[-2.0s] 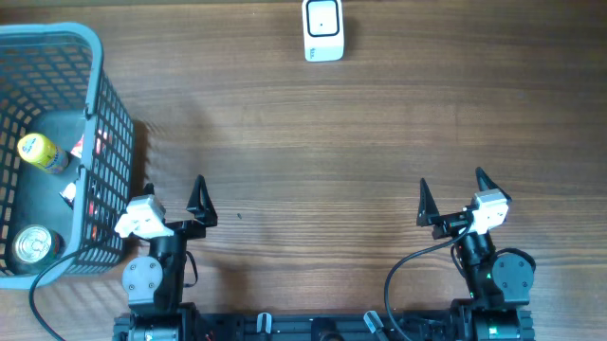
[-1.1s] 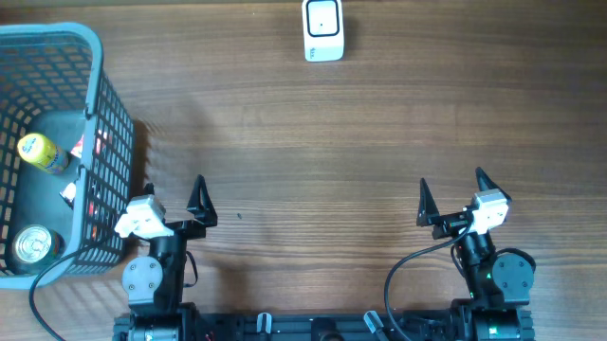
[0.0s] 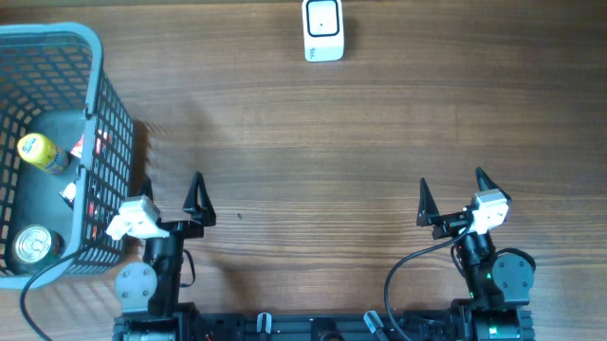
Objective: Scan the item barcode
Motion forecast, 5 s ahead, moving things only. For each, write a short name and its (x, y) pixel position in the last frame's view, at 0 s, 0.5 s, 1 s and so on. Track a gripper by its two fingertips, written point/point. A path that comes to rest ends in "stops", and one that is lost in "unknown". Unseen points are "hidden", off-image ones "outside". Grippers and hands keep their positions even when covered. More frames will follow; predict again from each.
yellow bottle: (43, 152) (43, 152) (43, 152) (43, 152) (43, 152) (43, 152) (43, 152) (43, 152) hidden hidden (73, 60)
robot's left gripper: (150, 181)/(195, 175) (151, 145)/(197, 141) (170, 98)/(211, 100) outside (32, 169)/(54, 126) (39, 164)/(48, 142) (38, 169)/(51, 139) (29, 161)/(40, 131) (30, 157)/(39, 134) outside/(3, 118) (62, 52)/(70, 31)

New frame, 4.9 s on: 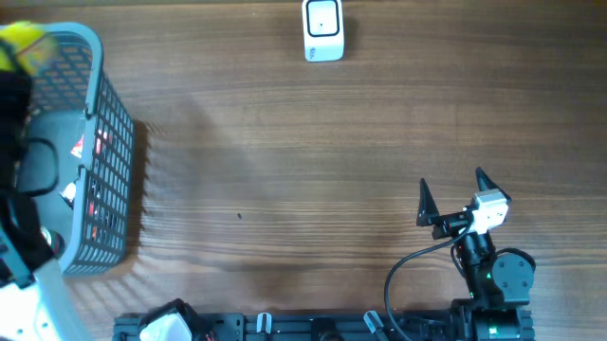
yellow bottle: (23, 48) (276, 105) (269, 125) (277, 107) (278, 103) (278, 101) (278, 101) (278, 101) (278, 101) (278, 101) hidden
small red and white pack: (88, 145) (88, 145) (88, 145) (88, 145) (88, 145) (88, 145) hidden hidden hidden hidden (185, 91)
robot's left gripper: outside/(2, 44) (259, 98)/(278, 90) (255, 110)/(277, 110) (270, 93)/(289, 100) (249, 81)/(294, 95) outside (73, 151)/(98, 114) (83, 161)/(103, 132) (69, 148)/(86, 122) outside (201, 64)/(221, 43)

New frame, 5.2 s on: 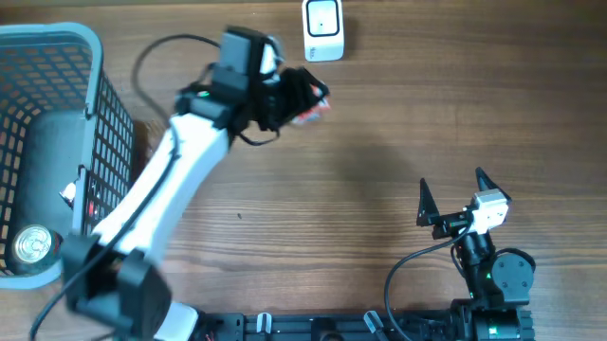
small red and white pack: (309, 106) (301, 180) stops
black and red sachet: (84, 206) (84, 206) (84, 206) (87, 206) (89, 207) (91, 207) (91, 207) hidden hidden hidden (85, 190)
robot's left gripper: (300, 107)/(325, 92) (283, 174)/(322, 169) (64, 70)/(128, 28) (15, 183)/(42, 135) (83, 221)/(111, 186) (74, 196)/(108, 162) (38, 185)/(77, 151) (80, 221)/(115, 188) (91, 219)/(110, 201) (93, 210)/(101, 200) (50, 173)/(67, 143)

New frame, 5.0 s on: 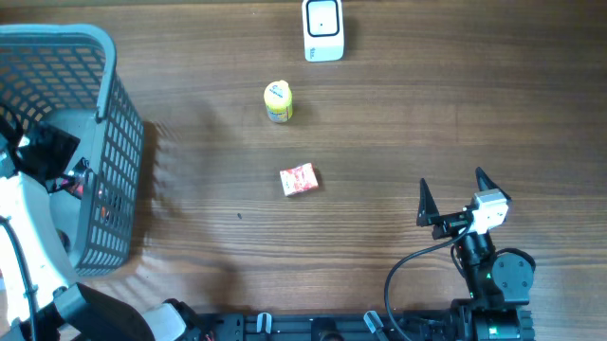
black and red sachet: (85, 189) (87, 196) (87, 192) (96, 164) (100, 154) (98, 153) (96, 150) (81, 135) (63, 111) (45, 80) (157, 96)
robot's left gripper: (50, 168)/(66, 140) (82, 203)/(94, 185) (79, 197)/(79, 197) (61, 139)/(61, 139) (83, 181)/(95, 136) (98, 179)/(102, 146) (106, 152)/(106, 148) (104, 145)/(104, 145) (90, 126)/(90, 126) (22, 83)/(22, 82) (235, 62)/(235, 62)

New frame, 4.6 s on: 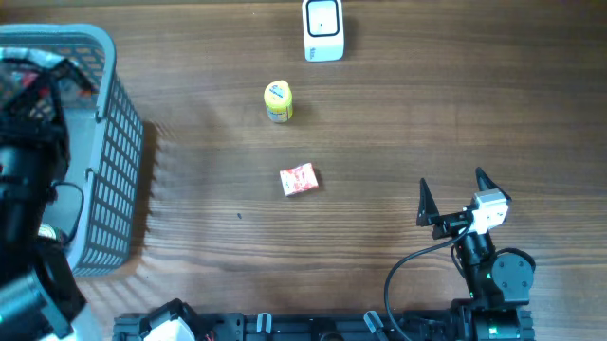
black and red sachet: (49, 76) (196, 103) (249, 143) (247, 172) (252, 172) stops
tin can: (43, 243) (43, 243) (43, 243) (43, 243) (43, 243) (43, 243) (43, 243) (41, 246) (39, 249) (40, 245) (44, 229)
grey plastic basket: (65, 155) (65, 155) (65, 155) (65, 155) (65, 155) (65, 155) (65, 155) (64, 160) (62, 165) stops
robot's left gripper: (50, 79)/(50, 79) (267, 79)/(267, 79) (228, 143)/(228, 143) (250, 174)/(250, 174) (178, 152)/(229, 131) outside outside/(10, 183) (8, 242)/(51, 203) (16, 253)/(59, 217) (14, 272)/(49, 232) (22, 258)/(51, 222)

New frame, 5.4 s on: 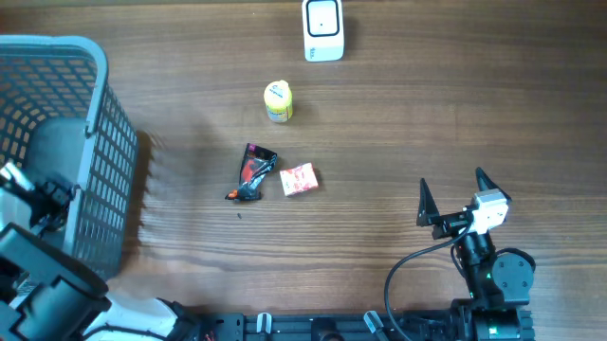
tin can: (47, 216) hidden hidden hidden hidden (40, 98) (135, 52) (236, 86) (298, 122) (336, 157) hidden
robot's left gripper: (43, 223)/(72, 192) (58, 206)/(92, 174) (63, 207)/(86, 182) (53, 197)/(71, 169) (35, 165)/(47, 133) (30, 106)/(21, 74) (125, 54)/(121, 25) (218, 84)/(231, 57) (285, 122)/(306, 101) (325, 150)/(352, 137) (302, 153)/(330, 143)

